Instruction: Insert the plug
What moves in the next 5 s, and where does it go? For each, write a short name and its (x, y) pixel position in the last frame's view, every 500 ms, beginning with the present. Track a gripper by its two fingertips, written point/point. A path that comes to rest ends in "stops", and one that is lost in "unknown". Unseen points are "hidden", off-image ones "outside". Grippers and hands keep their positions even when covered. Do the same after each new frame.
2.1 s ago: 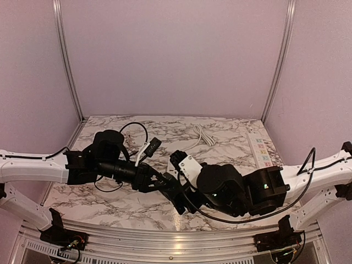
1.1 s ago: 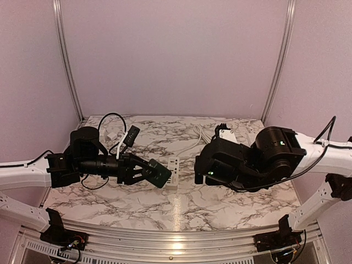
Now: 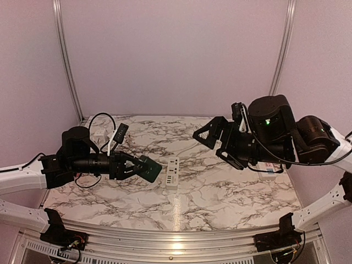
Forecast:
dark green cube plug adapter: (149, 169) (151, 170) (153, 169) (155, 168) (156, 168) (155, 170) (155, 167) (155, 166) (156, 167) (156, 167) (184, 157)
robot's left gripper: (144, 163)/(147, 166) (147, 165)/(149, 168) (151, 165)/(153, 166) (151, 164)/(154, 165) (152, 163)/(153, 164) (154, 164)/(149, 169) (154, 159)/(148, 165) (154, 158)/(148, 164) (153, 155)/(146, 161) (149, 154)/(138, 164) (141, 150)/(137, 158)
robot's right gripper: (194, 134)/(216, 151) (189, 136)/(209, 153) (191, 157)/(215, 162) (187, 177)/(207, 174) (194, 172)/(204, 166) (187, 160)/(192, 155) (166, 176)/(173, 163) (159, 172)/(164, 163) (152, 170)/(155, 163) (157, 173)/(159, 166) (180, 165)/(186, 159)

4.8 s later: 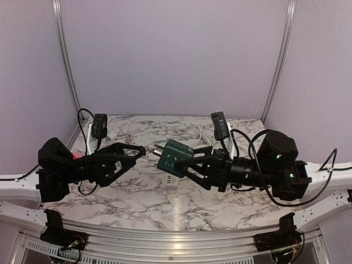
dark green cube plug adapter: (175, 158) (201, 155) (215, 170) (218, 173) (219, 175) (213, 174) (204, 179) (196, 185) (190, 190) (190, 193) (190, 194)
small white power strip: (173, 173) (173, 173) (173, 173) (174, 172) (176, 174) (180, 185) (182, 190) (185, 195) (186, 198) stops
robot's left gripper: (144, 150)/(135, 160) (140, 161)/(152, 164) (153, 169)/(173, 172) (163, 175)/(182, 180) (166, 180)/(176, 183) (170, 192)/(179, 198) (173, 204)/(182, 214) (154, 197)/(171, 214) (127, 191)/(146, 205) (122, 190)/(140, 203) (123, 190)/(140, 202)
robot's right gripper: (176, 164)/(178, 158) (198, 159)/(208, 154) (209, 173)/(222, 170) (222, 171)/(234, 169) (214, 177)/(226, 174) (209, 178)/(222, 174) (206, 187)/(217, 181) (201, 188)/(212, 181) (187, 193)/(196, 186) (189, 196)/(197, 187) (189, 196)/(197, 187)

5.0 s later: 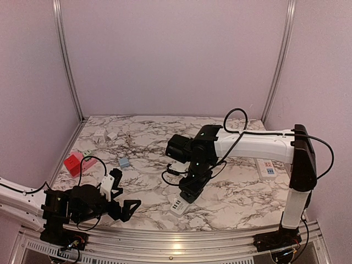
robot's left gripper: (123, 191)/(140, 203) (122, 191)/(140, 203) (122, 192)/(140, 203) (122, 192)/(140, 204) (121, 194)/(139, 205) (121, 194)/(139, 205) (121, 194)/(139, 205) (121, 193)/(138, 205) (120, 194)/(138, 206) (118, 194)/(134, 204) (110, 189)/(128, 196)
robot's right gripper: (189, 197)/(196, 188) (188, 197)/(196, 188) (190, 197)/(197, 188) (188, 196)/(196, 186) (188, 198)/(195, 188) (187, 199)/(194, 189) (188, 199)/(194, 189) (190, 201)/(197, 192) (188, 202)/(195, 193) (187, 204)/(194, 195) (186, 205)/(193, 195)

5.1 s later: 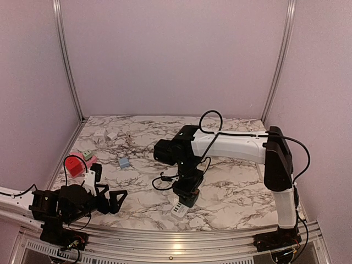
dark green cube plug adapter: (189, 197) (189, 197) (189, 197) (189, 197) (188, 197) (188, 197) (184, 193) (181, 190) stops
small white power strip: (186, 201) (186, 201) (186, 201) (186, 201) (186, 200) (186, 200) (182, 196) (179, 195) stops
robot's left gripper: (108, 187)/(126, 193) (100, 179)/(119, 182) (99, 180)/(118, 182) (99, 180)/(118, 182) (99, 181)/(117, 183) (99, 182)/(117, 184) (99, 182)/(117, 184) (99, 183)/(117, 184) (100, 184)/(119, 186) stops
robot's right gripper: (186, 205)/(193, 195) (186, 206)/(193, 196) (186, 205)/(193, 195) (186, 202)/(192, 192) (186, 201)/(192, 191) (185, 201)/(192, 191) (182, 199)/(189, 188) (174, 194)/(188, 175) (174, 180)/(191, 161) (190, 192)/(206, 174) (179, 178)/(198, 161)

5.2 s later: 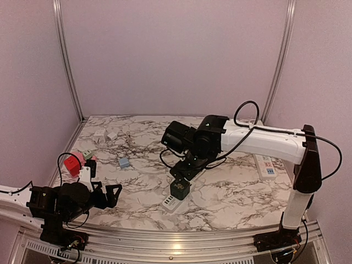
light blue charger plug: (124, 163) (124, 163) (124, 163) hidden hidden hidden hidden hidden hidden (209, 169) (223, 182)
robot's left gripper: (101, 184)/(121, 186) (88, 174)/(107, 170) (96, 169)/(115, 162) (111, 164)/(130, 160) (113, 164)/(132, 162) (114, 164)/(131, 163) (118, 163)/(130, 161) (145, 157)/(157, 157) (176, 160)/(188, 162) (202, 164)/(212, 168) (214, 180)/(224, 187)
robot's right gripper: (180, 179)/(199, 162) (185, 190)/(203, 172) (178, 178)/(199, 162) (188, 184)/(212, 171) (189, 184)/(214, 173) (187, 186)/(212, 174) (183, 185)/(208, 173) (184, 185)/(209, 173) (193, 180)/(220, 170) (220, 172)/(247, 170) (239, 168)/(264, 171)

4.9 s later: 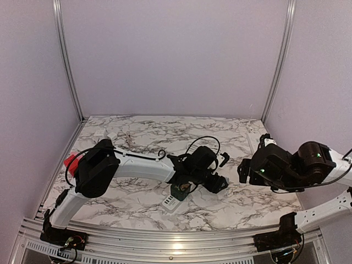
dark green cube plug adapter: (180, 189) (180, 189) (180, 189) (180, 189) (180, 189) (180, 189) (174, 186) (147, 179) (110, 172) (92, 171) (89, 173)
small white power strip: (179, 195) (179, 195) (179, 195) (179, 195) (179, 195) (178, 195) (172, 194) (145, 186) (109, 180) (93, 178) (91, 179)
robot's left gripper: (215, 178)/(225, 185) (211, 180)/(226, 192) (202, 150)/(221, 162) (150, 183)/(169, 195) (159, 189)/(178, 202) (159, 195)/(178, 208) (163, 200)/(172, 207) (131, 191)/(140, 196) (97, 190)/(107, 191) (86, 192)/(97, 191) (84, 194)/(101, 192)
robot's right gripper: (239, 168)/(263, 172) (245, 165)/(269, 170) (240, 166)/(264, 170) (234, 165)/(258, 169) (238, 161)/(261, 166) (238, 160)/(261, 165) (238, 159)/(261, 164) (237, 159)/(260, 163) (231, 158)/(254, 161) stops

